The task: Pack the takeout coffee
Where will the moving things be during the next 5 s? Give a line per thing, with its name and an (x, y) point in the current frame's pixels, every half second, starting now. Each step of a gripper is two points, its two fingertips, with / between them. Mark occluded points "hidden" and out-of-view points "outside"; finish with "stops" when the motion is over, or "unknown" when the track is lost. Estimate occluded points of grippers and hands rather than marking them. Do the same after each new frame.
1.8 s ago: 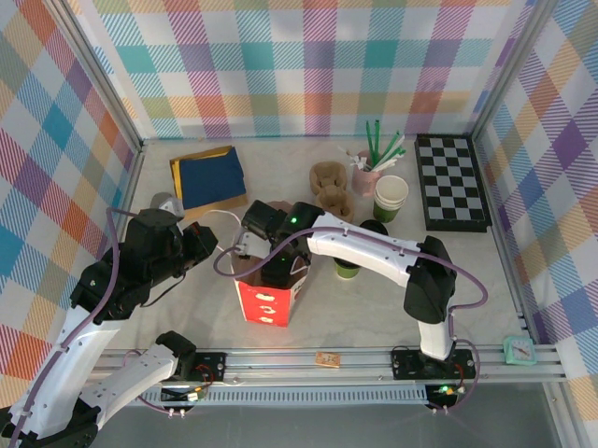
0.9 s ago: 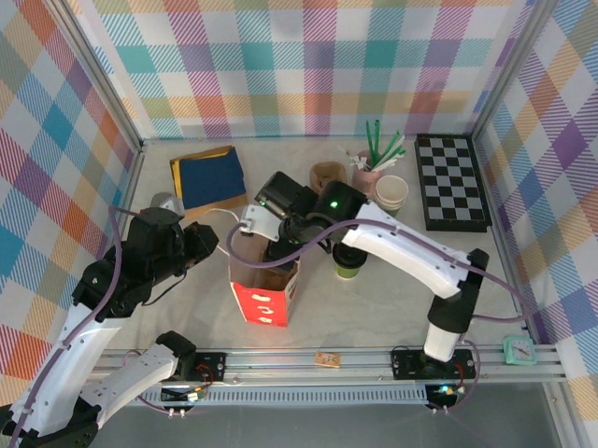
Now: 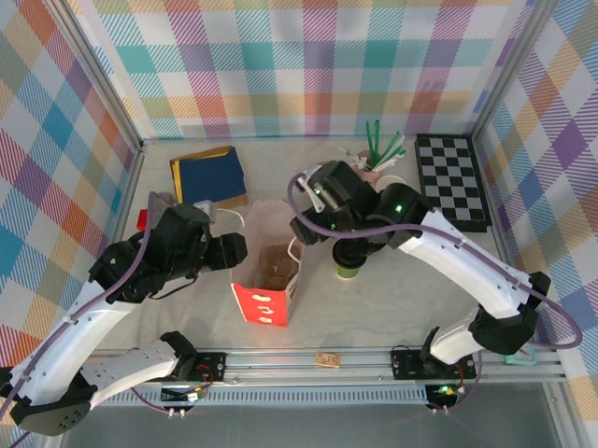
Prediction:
red paper bag: (268, 263) (267, 261) (265, 258) (263, 256) (263, 249) (263, 242) (253, 234) (244, 232) (244, 233) (253, 225) (261, 217)
brown pulp cup carrier: (276, 273) (274, 270) (273, 267) (271, 264) (271, 254) (272, 245) (253, 231) (246, 233) (254, 245) (257, 236) (260, 226)
robot's left gripper: (218, 249)/(242, 246) (223, 262)/(231, 260) (230, 258)/(231, 258) (224, 257)/(224, 257) (217, 259)/(218, 259) (232, 248)/(233, 248) (221, 243)/(222, 243) (211, 247)/(212, 247) (222, 236)/(223, 235) (236, 209)/(236, 208) (238, 218)/(239, 218)
robot's right gripper: (300, 222)/(325, 205) (301, 194)/(324, 183) (281, 210)/(301, 196) (286, 219)/(295, 209) (277, 221)/(279, 219) (267, 198)/(269, 196) (265, 189)/(267, 186) (260, 185)/(264, 180) (258, 196)/(281, 169) (303, 188)/(332, 164) (319, 195)/(348, 174)

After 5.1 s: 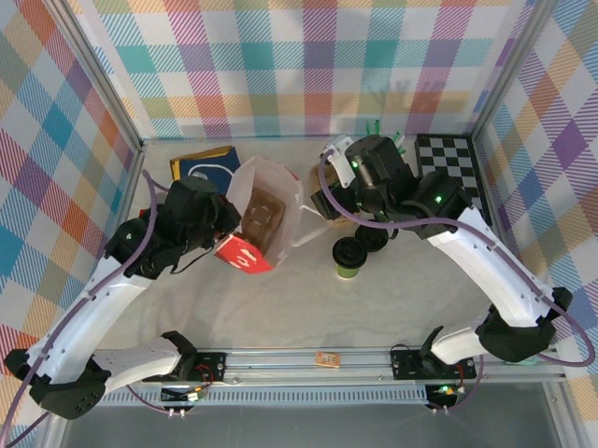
red paper bag: (263, 216) (268, 222) (273, 229) (279, 232) (284, 234) (282, 234) (275, 234) stops
brown pulp cup carrier: (261, 224) (268, 232) (275, 240) (279, 244) stops
robot's left gripper: (234, 214)/(235, 214) (235, 225)/(236, 225) (242, 243)/(242, 243) (253, 229)/(254, 229) (258, 232)/(258, 232) (254, 236)/(270, 227) (240, 237)/(272, 220) (223, 226)/(257, 211) (198, 211)/(234, 197) (214, 197)/(241, 189) (212, 205)/(246, 195)
robot's right gripper: (319, 193)/(348, 173) (318, 194)/(347, 174) (322, 198)/(351, 178) (326, 197)/(360, 173) (333, 201)/(370, 178) (321, 200)/(358, 179) (298, 221)/(333, 198) (288, 223)/(322, 200) (274, 223)/(309, 199) (326, 209)/(367, 192) (348, 232)/(386, 223)

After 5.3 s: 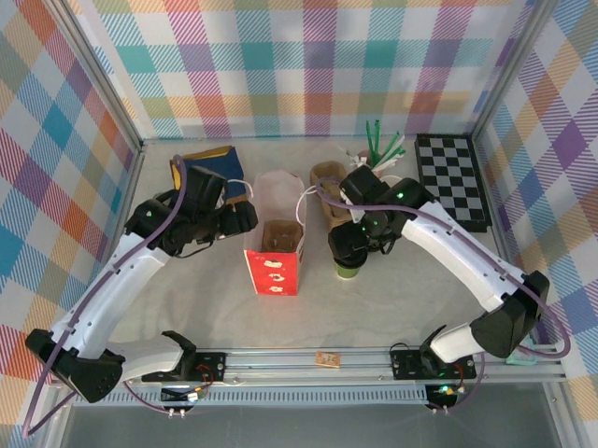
robot's right gripper: (340, 248)/(375, 235) (336, 260)/(363, 239) (338, 264)/(359, 240) (337, 264)/(358, 240) (338, 262)/(359, 237) (337, 263)/(358, 238) (341, 263)/(360, 236) stops

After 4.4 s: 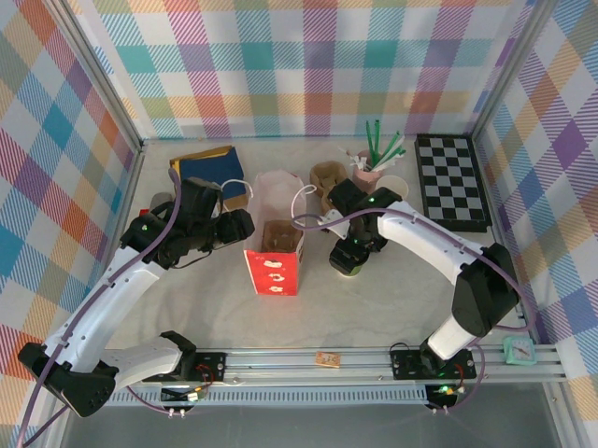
green coffee cup with black lid: (350, 257) (349, 258) (346, 261) (340, 266) stops
robot's right gripper: (343, 264)/(361, 237) (343, 265)/(361, 238) (341, 267)/(360, 241) (337, 273)/(355, 245) (334, 279)/(351, 251) (335, 278)/(352, 249) (331, 280)/(348, 252) (328, 280)/(346, 254) (329, 283)/(348, 257) stops

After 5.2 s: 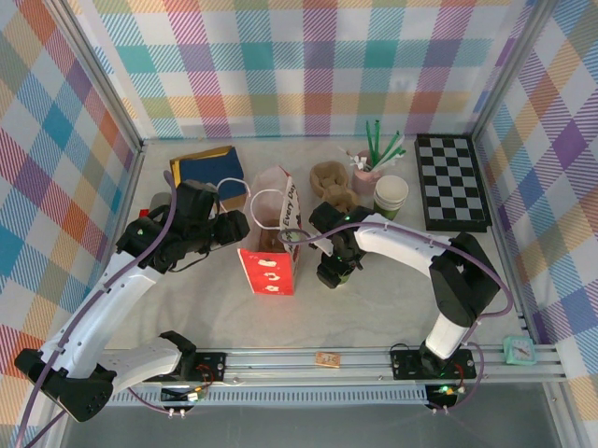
red paper bag: (271, 232) (267, 233) (272, 234) (293, 236) (305, 247) stops
brown pulp cup carrier: (277, 248) (276, 248) (278, 248) (299, 248) (303, 261) stops
green coffee cup with black lid: (341, 266) (347, 264) hidden (388, 233) (387, 230) (390, 214) (363, 216) (323, 218) stops
robot's left gripper: (222, 233)/(242, 225) (221, 233)/(242, 225) (235, 234)/(252, 229) (263, 241)/(264, 240) (272, 256)/(288, 248) (276, 246)/(303, 234) (215, 222)/(247, 213) (242, 194)/(274, 191) (270, 177)/(293, 181) (278, 195)/(287, 197) (272, 200)/(275, 201)
robot's right gripper: (331, 280)/(349, 259) (338, 279)/(356, 258) (358, 259)/(382, 238) (375, 251)/(403, 229) (380, 244)/(410, 222) (380, 234)/(411, 211) (356, 233)/(383, 211) (321, 237)/(343, 214) (310, 234)/(334, 214) (314, 234)/(339, 214) (315, 234)/(341, 214)

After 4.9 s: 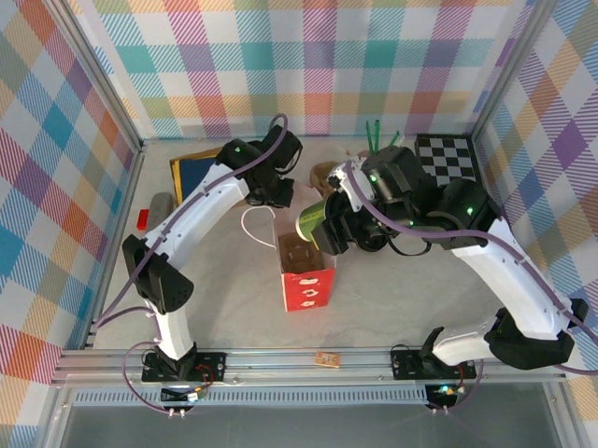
green coffee cup with black lid: (323, 217) (316, 221) (309, 228) (302, 236) hidden hidden hidden hidden hidden hidden hidden
robot's left gripper: (274, 198)/(278, 199) (262, 206)/(272, 207) (257, 211)/(270, 212) (256, 213)/(269, 213) (258, 215)/(269, 215) (259, 217)/(268, 217) (259, 218)/(267, 218) (257, 217)/(268, 217) (253, 204)/(267, 204) (258, 201)/(268, 202) (260, 201)/(264, 201)
robot's right gripper: (315, 234)/(341, 214) (310, 235)/(336, 214) (300, 242)/(327, 217) (293, 250)/(320, 222) (297, 256)/(323, 230) (290, 255)/(317, 233) (296, 258)/(324, 238) (293, 261)/(322, 243) (295, 266)/(323, 249) (292, 268)/(320, 251) (291, 272)/(318, 254)

